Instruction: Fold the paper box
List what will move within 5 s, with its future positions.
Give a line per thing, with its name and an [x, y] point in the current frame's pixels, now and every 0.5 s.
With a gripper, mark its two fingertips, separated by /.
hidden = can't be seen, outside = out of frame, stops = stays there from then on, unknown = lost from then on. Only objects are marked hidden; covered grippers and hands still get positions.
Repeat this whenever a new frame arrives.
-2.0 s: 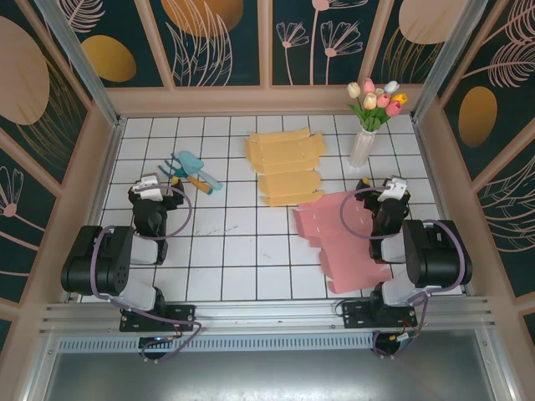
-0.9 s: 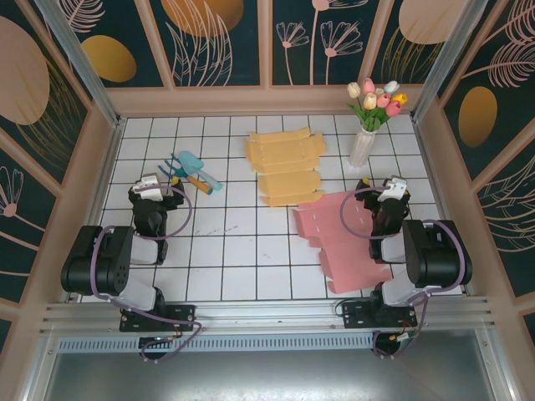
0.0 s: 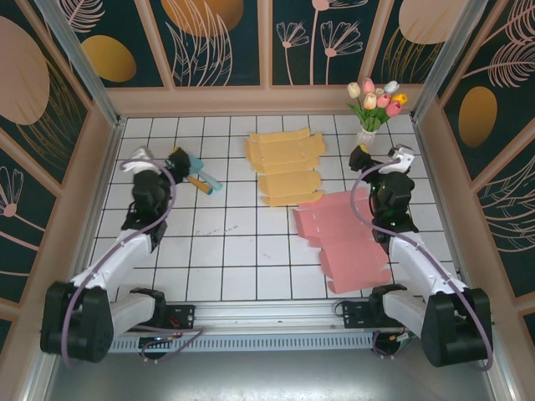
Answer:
yellow paper box: [286, 165] [286, 165] [286, 165] [287, 165] [278, 172] [238, 172] [236, 190] [248, 206] [248, 209] stops
robot's left gripper: [152, 163]/[177, 149] [219, 145]/[243, 136] [231, 149]/[253, 143] [243, 151]/[252, 149] [242, 151]/[243, 151] [207, 163]/[208, 163] [192, 179]/[192, 179] [208, 187]/[208, 188] [207, 193]/[208, 194] stops
robot's right gripper: [363, 145]/[392, 155] [310, 141]/[338, 145] [299, 154]/[326, 156] [299, 161]/[326, 162] [292, 161]/[319, 161] [275, 141]/[303, 132] [250, 164]/[263, 135] [253, 162]/[254, 135] [262, 171]/[261, 148] [270, 177]/[269, 163] [275, 177]/[274, 165]

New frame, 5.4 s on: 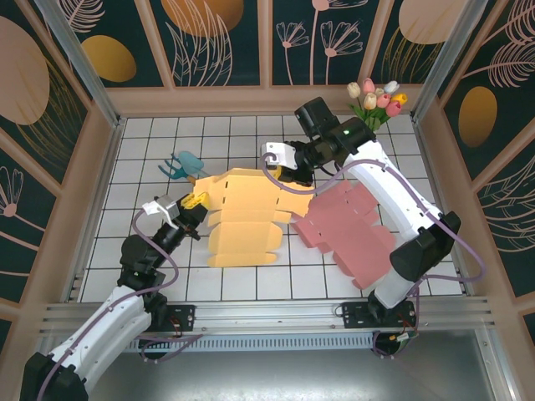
yellow paper box: [249, 214] [254, 222] [259, 231] [265, 236] [272, 237] [277, 231] [278, 232] [277, 230] stops
pink flat paper box: [348, 231] [348, 231] [348, 231] [351, 231] [359, 232] [363, 232] stops
robot's left gripper: [205, 193]/[206, 194] [166, 176]/[178, 176] [154, 180]/[167, 175] [193, 185]/[203, 181] [210, 187]/[216, 185] [235, 196]/[240, 195] [245, 194]/[250, 193] [258, 195]/[263, 194] [241, 188]/[247, 187] [269, 206]/[276, 206] [241, 199]/[246, 198]
robot's right gripper: [278, 176]/[278, 176] [284, 183]/[284, 182] [271, 200]/[271, 199] [280, 188]/[280, 187] [287, 198]/[287, 197] [291, 195]/[291, 194] [293, 196]/[293, 195] [294, 195]/[294, 194] [294, 190]/[294, 189] [299, 192]/[299, 191] [299, 191]/[299, 191]

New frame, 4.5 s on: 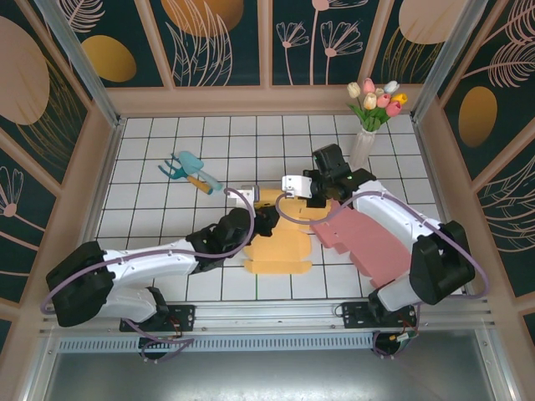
robot's left gripper: [269, 206]/[276, 206] [241, 199]/[246, 198] [244, 200]/[248, 199] [254, 196]/[258, 196] [237, 205]/[243, 205] [232, 212]/[236, 212] [254, 211]/[258, 211] [245, 207]/[247, 207] [209, 218]/[210, 218] [210, 223]/[210, 223] [215, 224]/[215, 224]
robot's right gripper: [299, 192]/[299, 191] [299, 191]/[299, 191] [299, 192]/[299, 192] [298, 192]/[298, 192] [298, 196]/[298, 195] [299, 193]/[299, 193] [300, 193]/[300, 192] [300, 194]/[300, 193] [286, 198]/[286, 197] [281, 199]/[281, 199] [280, 197]/[280, 196]

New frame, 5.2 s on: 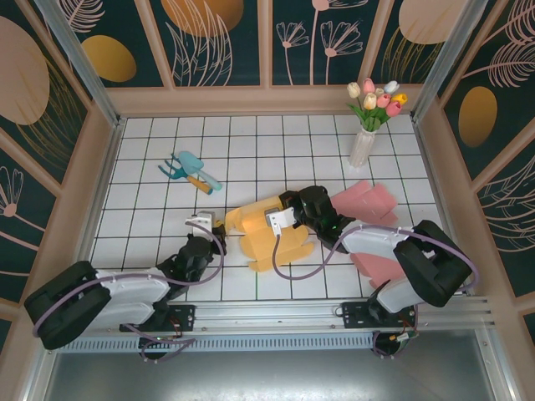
yellow paper box: [271, 229] [274, 230] [277, 232] [280, 233] [280, 233] [280, 233] [281, 235] [283, 237] [283, 238] [281, 238] [276, 234]
robot's left gripper: [220, 222]/[221, 222] [228, 221]/[233, 223] [236, 222]/[241, 224] [235, 224]/[245, 228] [235, 225]/[247, 230] [237, 227]/[248, 233] [242, 221]/[252, 225] [246, 229]/[254, 234] [246, 226]/[256, 231] [243, 225]/[253, 230] [237, 221]/[248, 224]

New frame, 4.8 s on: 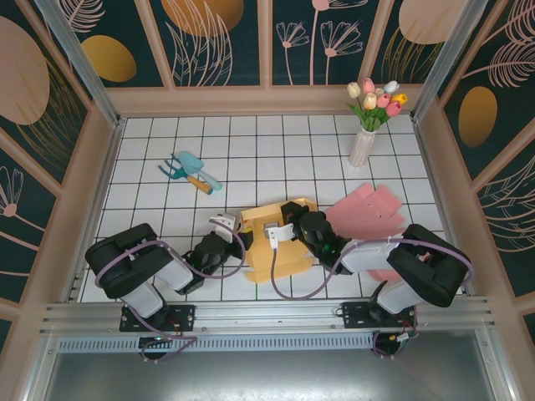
yellow paper box: [279, 237] [271, 229] [269, 226] [267, 223] [266, 222] [266, 222] [265, 228] [264, 225] stops
robot's left gripper: [240, 225]/[251, 228] [235, 213]/[241, 214] [231, 213]/[240, 213] [230, 207]/[231, 207] [231, 206]/[234, 206] [228, 205]/[236, 206] [232, 200]/[240, 202] [232, 197]/[234, 197] [228, 197]/[235, 197] [228, 202]/[237, 203] [231, 200]/[233, 200]
robot's right gripper: [282, 205]/[282, 205] [284, 203]/[284, 202] [277, 199]/[277, 198] [276, 196]/[276, 195] [275, 195]/[275, 195] [275, 195]/[275, 194] [273, 198]/[273, 198] stops

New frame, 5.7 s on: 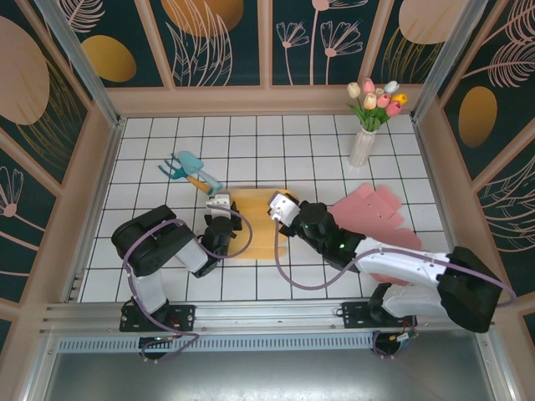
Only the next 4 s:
yellow paper box: [258, 223] [254, 230] [253, 233] [253, 233] [257, 236] [262, 239] [265, 240] [267, 240] [270, 239]
robot's left gripper: [228, 200]/[230, 200] [232, 205]/[233, 206] [235, 205]/[237, 205] [237, 204]/[238, 204] [247, 208]/[248, 208] [252, 210]/[253, 210] [251, 210]/[256, 213] [252, 212]/[256, 215] [253, 211]/[254, 211]
robot's right gripper: [275, 205]/[280, 198] [257, 187]/[264, 183] [253, 203]/[259, 198] [252, 203]/[258, 199] [248, 204]/[254, 200] [248, 204]/[253, 200] [250, 206]/[255, 202] [251, 207]/[256, 202] [255, 204]/[260, 199]

